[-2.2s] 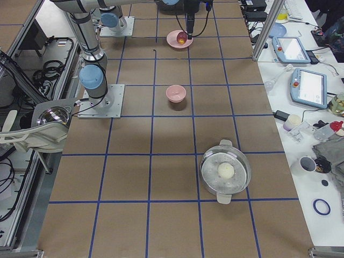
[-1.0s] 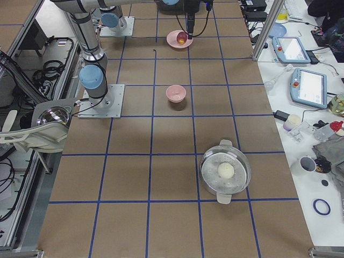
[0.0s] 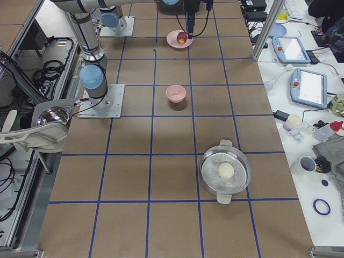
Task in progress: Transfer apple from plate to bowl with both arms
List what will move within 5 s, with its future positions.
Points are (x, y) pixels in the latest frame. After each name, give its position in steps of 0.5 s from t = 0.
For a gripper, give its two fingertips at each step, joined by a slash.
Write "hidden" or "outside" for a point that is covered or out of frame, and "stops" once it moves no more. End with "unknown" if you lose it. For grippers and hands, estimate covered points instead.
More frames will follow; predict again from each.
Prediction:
pink bowl: (176, 94) (176, 94) (176, 94) (176, 94) (176, 94) (176, 94) (176, 94) (176, 94) (177, 94) (178, 91) (179, 82)
right gripper: (190, 39)/(190, 36) (191, 39)/(191, 36) (191, 40)/(191, 36) (192, 41)/(192, 37) (193, 41)/(193, 38) (191, 57)/(191, 53) (188, 85)/(188, 81) (184, 93)/(184, 90) (180, 99)/(181, 96) (179, 99)/(180, 97) (181, 90)/(182, 87)

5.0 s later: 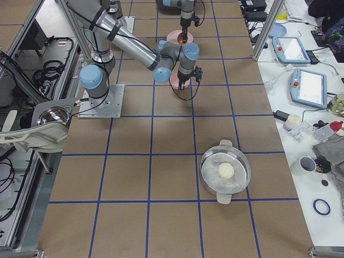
red apple: (182, 38) (185, 28) hidden hidden hidden hidden (174, 66) stops
pink bowl: (180, 81) (177, 69) stops
left gripper: (184, 41)/(184, 37) (187, 31)/(187, 26) outside outside outside outside (176, 68)/(176, 64) (176, 66)/(176, 61) (179, 53)/(178, 49) (182, 37)/(181, 33) outside
right gripper: (181, 89)/(182, 87) (176, 76)/(177, 73) (182, 69)/(182, 66) (188, 63)/(188, 59) (189, 55)/(189, 52) (189, 47)/(189, 44) (189, 41)/(189, 38) stops

